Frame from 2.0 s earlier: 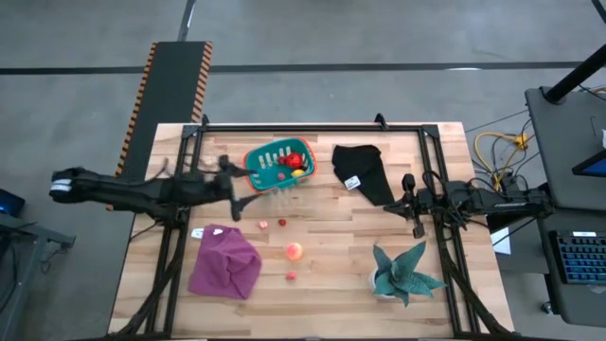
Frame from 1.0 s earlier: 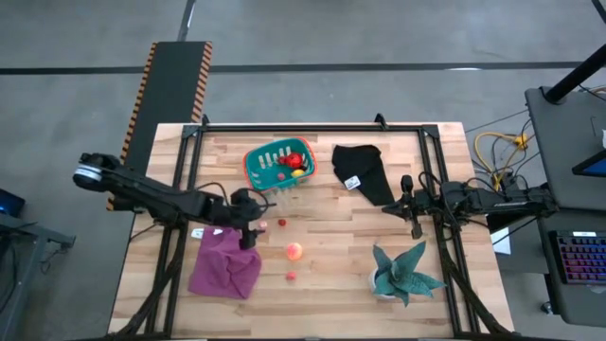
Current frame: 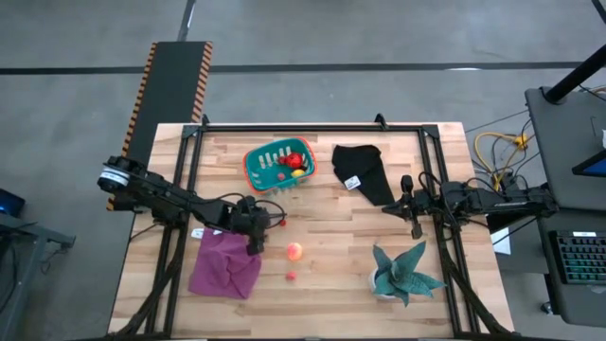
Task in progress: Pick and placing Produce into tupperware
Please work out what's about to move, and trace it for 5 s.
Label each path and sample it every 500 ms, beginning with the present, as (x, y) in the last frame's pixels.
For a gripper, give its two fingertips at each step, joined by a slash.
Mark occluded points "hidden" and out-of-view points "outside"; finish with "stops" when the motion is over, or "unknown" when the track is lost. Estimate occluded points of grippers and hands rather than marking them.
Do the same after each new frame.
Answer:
small pale pink produce piece: hidden hidden (276, 214) (271, 172) (281, 154) hidden hidden hidden hidden (297, 169) (297, 169)
robot's left gripper: (266, 222)/(269, 236) (267, 229)/(268, 232) (276, 225)/(276, 227) (273, 164)/(274, 165) (282, 148)/(283, 149) (293, 151)/(294, 152) (294, 150)/(296, 152) (295, 152)/(297, 154) (295, 149)/(302, 160) (299, 170)/(300, 188) (290, 210)/(286, 227)

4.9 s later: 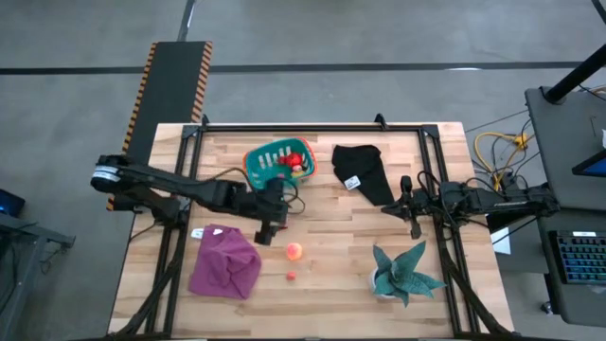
robot's left gripper: (292, 206)/(288, 224) (289, 216)/(285, 233) (288, 216)/(284, 232) (287, 220)/(285, 230) (287, 221)/(286, 226) (295, 219)/(294, 223) (300, 179)/(300, 183) (288, 150)/(289, 154) (286, 155)/(287, 160) (286, 154)/(288, 161) (295, 154)/(297, 166)

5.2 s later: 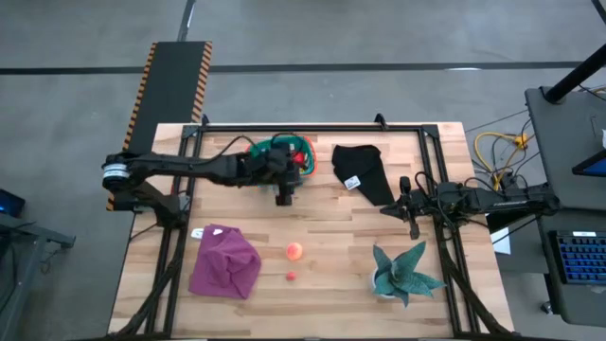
robot's left gripper: (302, 164)/(303, 179) (309, 180)/(314, 202) (291, 208)/(301, 221) (287, 221)/(302, 231) (291, 234)/(309, 245) (287, 245)/(306, 255) (286, 247)/(304, 256) (286, 249)/(304, 259) (290, 244)/(307, 254) (289, 246)/(306, 257) (292, 249)/(302, 256)

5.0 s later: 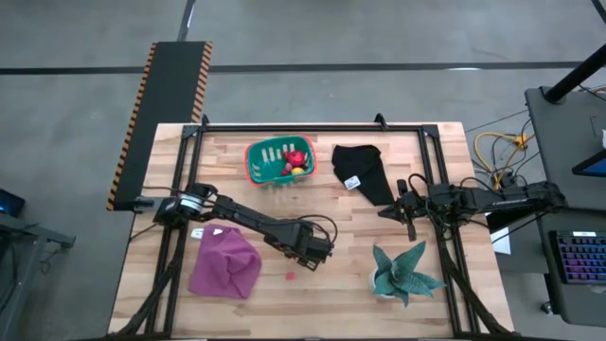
robot's left gripper: (292, 249)/(302, 256) (291, 249)/(302, 257) (292, 249)/(303, 257) (298, 226)/(310, 235) (293, 170)/(306, 176) (278, 141)/(291, 145) (278, 143)/(290, 147) (280, 146)/(292, 151) (286, 146)/(298, 151) (287, 148)/(299, 153) (294, 150)/(305, 157)

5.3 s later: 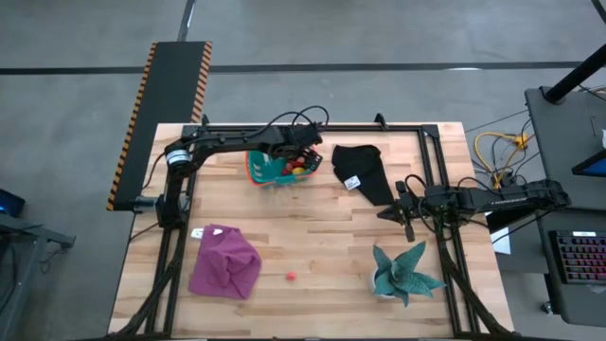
robot's left gripper: (295, 146)/(309, 155) (295, 134)/(311, 143) (317, 154)/(327, 177) (317, 229)/(322, 258) (307, 257)/(310, 282) (296, 268)/(300, 292) (292, 267)/(296, 290) (290, 265)/(294, 286) (291, 274)/(293, 285) (291, 276)/(292, 281) (301, 270)/(302, 275)

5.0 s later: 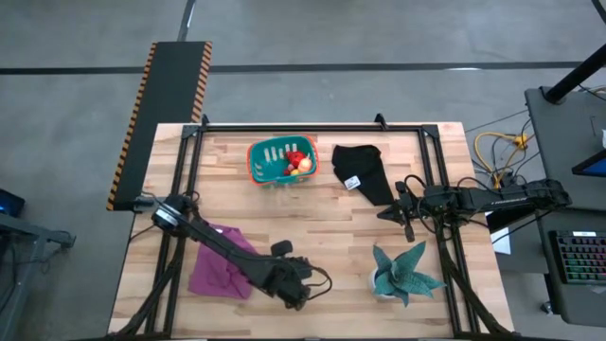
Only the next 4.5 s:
small coral-red round fruit: hidden (329, 262) (315, 253) (283, 210) (268, 168) (265, 158) hidden hidden hidden hidden
robot's left gripper: (301, 271)/(302, 276) (323, 258)/(325, 263) (322, 255)/(323, 260) (280, 205)/(282, 210) (266, 162)/(269, 164) (266, 157)/(269, 159) (268, 152)/(271, 153) (266, 152)/(270, 153) (266, 154)/(276, 158) (312, 149)/(319, 161)

